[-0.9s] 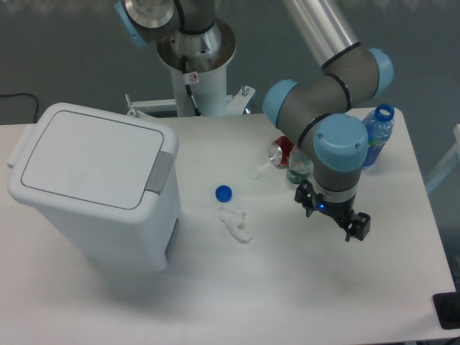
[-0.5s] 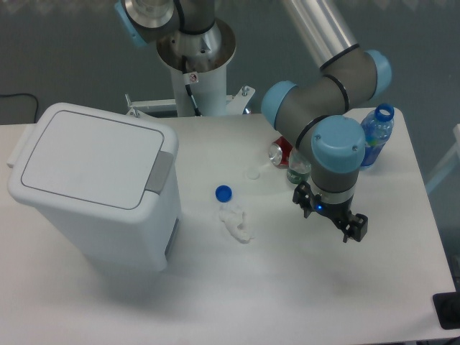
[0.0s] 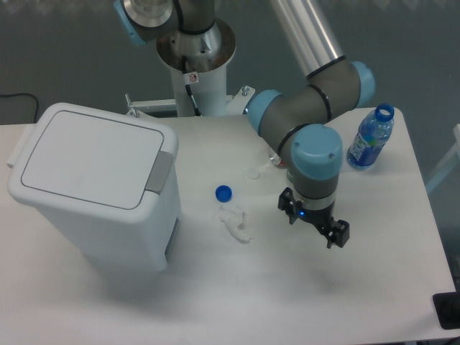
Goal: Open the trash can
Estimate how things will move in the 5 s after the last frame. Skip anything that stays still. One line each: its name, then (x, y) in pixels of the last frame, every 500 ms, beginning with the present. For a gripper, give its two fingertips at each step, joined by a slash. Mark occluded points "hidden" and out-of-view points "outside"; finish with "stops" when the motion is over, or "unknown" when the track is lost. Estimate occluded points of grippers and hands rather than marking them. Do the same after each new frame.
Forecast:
white trash can lid: (92, 160) (92, 160) (92, 160) (92, 160) (92, 160) (92, 160) (80, 149) (57, 129) (32, 116) stops
gripper: (330, 243)/(296, 221) (307, 247)/(269, 228) (264, 238)/(244, 230) (205, 207)/(205, 207) (177, 192)/(177, 192) (169, 180)/(169, 180) (165, 176)/(165, 176) (166, 177)/(166, 177) (172, 178)/(165, 174) (249, 183)/(199, 162) (308, 198)/(265, 182)

